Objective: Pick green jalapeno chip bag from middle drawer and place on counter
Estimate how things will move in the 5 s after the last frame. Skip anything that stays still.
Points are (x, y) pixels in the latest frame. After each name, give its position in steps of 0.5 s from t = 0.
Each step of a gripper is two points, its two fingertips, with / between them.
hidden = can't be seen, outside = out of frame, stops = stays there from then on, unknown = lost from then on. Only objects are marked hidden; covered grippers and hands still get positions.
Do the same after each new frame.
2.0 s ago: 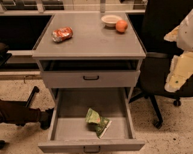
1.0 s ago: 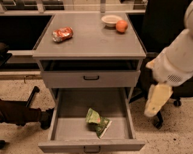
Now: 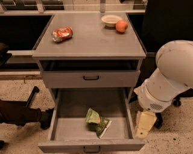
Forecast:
robot gripper: (140, 137)/(135, 91) (125, 135)/(124, 95) (111, 136)/(113, 100) (110, 133)/(113, 97) (106, 133)/(110, 99) (102, 135)/(106, 104) (97, 137)/(101, 109) (95, 140)/(99, 112) (93, 143)/(97, 114) (93, 141)/(97, 112) (91, 136)/(95, 108)

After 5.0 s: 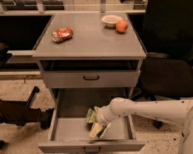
green jalapeno chip bag: (98, 123) (98, 123) (98, 123) (98, 123) (98, 123) (98, 123) (97, 122) (97, 119) (96, 112) (94, 103) (94, 101)
robot gripper: (91, 136)/(95, 108) (94, 137)/(98, 109) (95, 136)/(100, 109) (94, 134)/(99, 108) (94, 135)/(99, 109) (94, 135)/(99, 112) (93, 130)/(97, 116) (96, 125)/(98, 116) (96, 116)/(98, 109) (93, 109)/(96, 100) (94, 106)/(97, 97)

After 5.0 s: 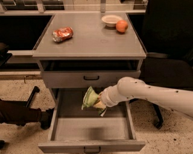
green jalapeno chip bag: (94, 101) (95, 87) (95, 74) (95, 56) (93, 29) (88, 26) (86, 31) (86, 35) (87, 37) stops
robot gripper: (94, 106)/(97, 97) (94, 93)/(97, 84) (94, 80)/(98, 70) (94, 62)/(98, 52) (93, 36)/(97, 26) (87, 32)/(90, 25) (84, 37)/(87, 30) (86, 40)/(88, 33) (86, 42)/(89, 34) (86, 43)/(89, 32) (84, 48)/(90, 28)

